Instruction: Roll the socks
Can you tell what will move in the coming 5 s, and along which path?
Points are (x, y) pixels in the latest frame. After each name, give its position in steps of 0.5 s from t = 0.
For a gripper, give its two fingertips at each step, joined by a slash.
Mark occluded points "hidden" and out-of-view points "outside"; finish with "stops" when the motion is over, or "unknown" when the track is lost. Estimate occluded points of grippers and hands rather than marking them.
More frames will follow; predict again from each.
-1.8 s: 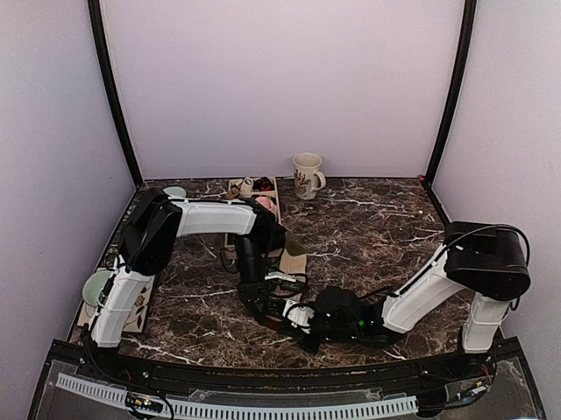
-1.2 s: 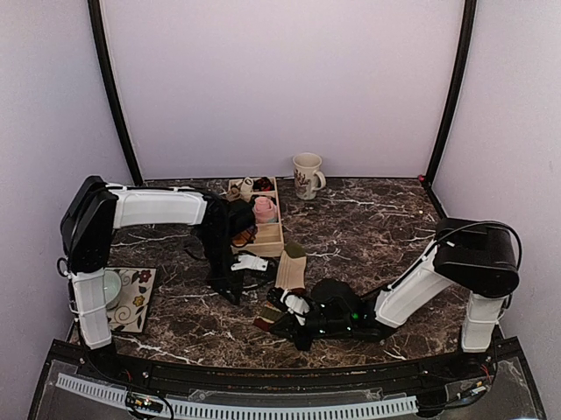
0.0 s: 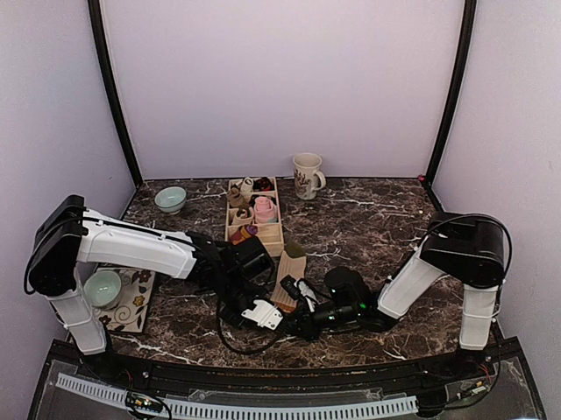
robot's left gripper: (266, 322)/(260, 330) (272, 326)/(264, 335) (272, 323)/(264, 332) (271, 322)/(266, 328) (277, 319)/(275, 323) (275, 324)/(274, 326) (275, 324)/(273, 326) (269, 329)/(268, 329) stops
robot's right gripper: (280, 330)/(280, 330) (280, 330)/(280, 330) (281, 331)/(281, 330) (282, 330)/(282, 330) (289, 330)/(295, 323) (319, 324)/(341, 308) (310, 327)/(326, 301) (283, 344)/(285, 322) (275, 339)/(276, 323) (276, 333)/(276, 332) (275, 334)/(276, 330)

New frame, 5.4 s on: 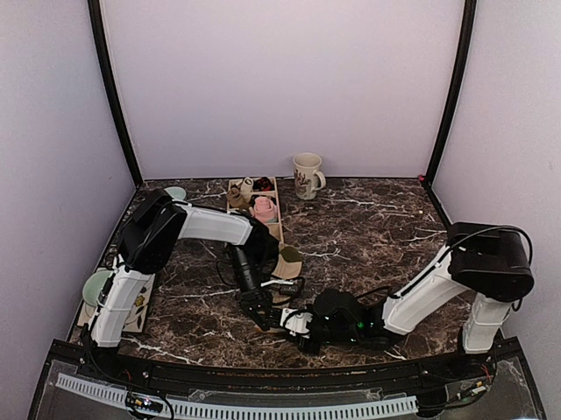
beige striped sock: (281, 288) (273, 294) (271, 296) stops
robot's left gripper: (267, 329)/(265, 330) (259, 334)/(258, 335) (257, 336)/(255, 336) (251, 339)/(249, 340) (250, 339)/(249, 340) (249, 340)/(248, 341) (250, 341)/(248, 342) (256, 342)/(254, 342) (255, 339)/(254, 340) stops
robot's right gripper: (277, 334)/(279, 324) (299, 309)/(324, 273) (304, 318)/(312, 303) (286, 315)/(293, 301) (313, 261)/(313, 261) (273, 273)/(273, 273) (280, 270)/(280, 270) (318, 255)/(324, 253) (327, 249)/(353, 238) (297, 338)/(305, 309) (263, 347)/(264, 326)

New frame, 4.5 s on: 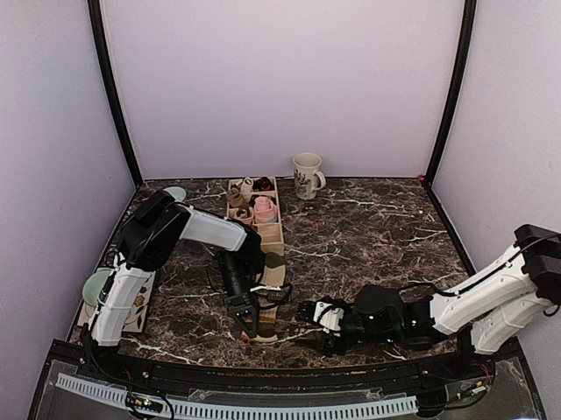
robot's left gripper: (254, 335)/(253, 336) (254, 335)/(253, 335) (254, 335)/(253, 335) (254, 335)/(253, 335) (253, 333)/(251, 334) (234, 296)/(233, 304) (217, 242)/(225, 265) (219, 255)/(222, 283) (237, 309)/(227, 330) (252, 324)/(243, 338) (252, 327)/(250, 331)
robot's right gripper: (295, 341)/(302, 311) (262, 348)/(263, 327) (261, 354)/(261, 334) (262, 345)/(263, 332) (261, 335)/(261, 334) (260, 338)/(260, 337) (260, 337)/(260, 336) (260, 337)/(261, 336) (264, 335)/(264, 335) stops

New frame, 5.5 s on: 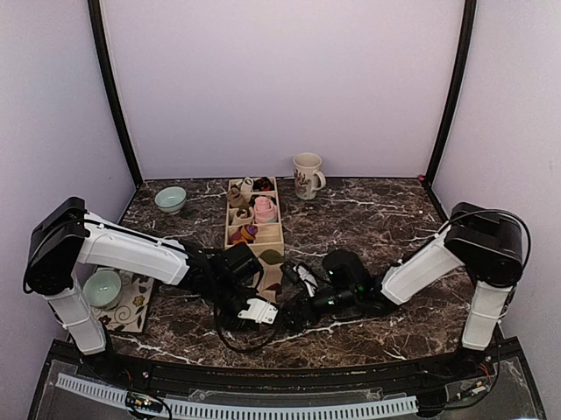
beige striped sock: (268, 288) (269, 289) (268, 290) (261, 293) stops
robot's left gripper: (257, 325)/(257, 327) (257, 324)/(256, 326) (255, 326)/(254, 327) (248, 334)/(247, 335) (246, 335)/(246, 335) (246, 332)/(244, 336) (221, 296)/(219, 306) (206, 288)/(202, 304) (235, 323)/(230, 332) (244, 320)/(238, 331) (248, 325)/(242, 335)
robot's right gripper: (272, 322)/(287, 309) (331, 284)/(357, 274) (290, 335)/(299, 308) (258, 346)/(259, 322) (257, 344)/(256, 327) (252, 337)/(252, 333) (249, 337)/(249, 335) (253, 334)/(253, 334) (256, 331)/(256, 331) stops

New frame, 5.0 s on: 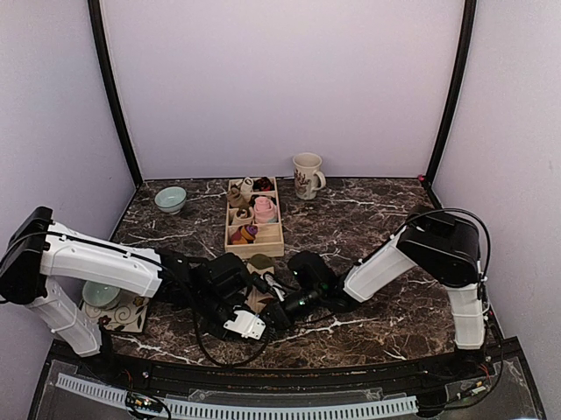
beige striped sock: (258, 291) (259, 290) (259, 290) (259, 291) (261, 296) (260, 303) (257, 308) stops
robot's left gripper: (249, 322)/(242, 334) (246, 326)/(242, 334) (252, 326)/(251, 330) (253, 324)/(252, 327) (257, 329)/(255, 332) (256, 346)/(254, 348) stops
robot's right gripper: (256, 330)/(256, 330) (256, 329)/(256, 329) (259, 323)/(273, 312) (320, 293)/(353, 288) (324, 300)/(348, 278) (280, 352)/(287, 320) (263, 359)/(261, 332) (261, 358)/(260, 338) (262, 353)/(262, 331) (263, 360)/(262, 340) (260, 352)/(260, 344)

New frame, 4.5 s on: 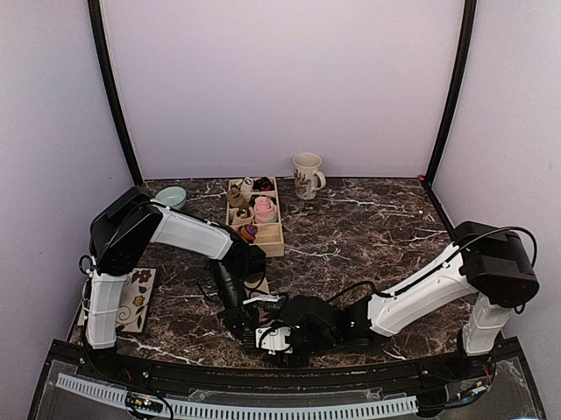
robot's left gripper: (254, 344)/(252, 346) (253, 344)/(251, 346) (248, 327)/(246, 334) (214, 256)/(219, 277) (207, 235)/(212, 267) (243, 328)/(232, 349) (252, 333)/(245, 347) (255, 344)/(254, 346) (260, 346)/(259, 348) (259, 343)/(258, 344) (257, 343)/(256, 344)
robot's right gripper: (263, 360)/(262, 340) (260, 352)/(260, 344) (257, 351)/(258, 348) (262, 355)/(262, 352) (265, 351)/(265, 349) (264, 345)/(265, 344) (264, 344)/(264, 343) (256, 347)/(266, 334) (288, 317)/(317, 304) (328, 296)/(360, 274) (323, 295)/(352, 263)

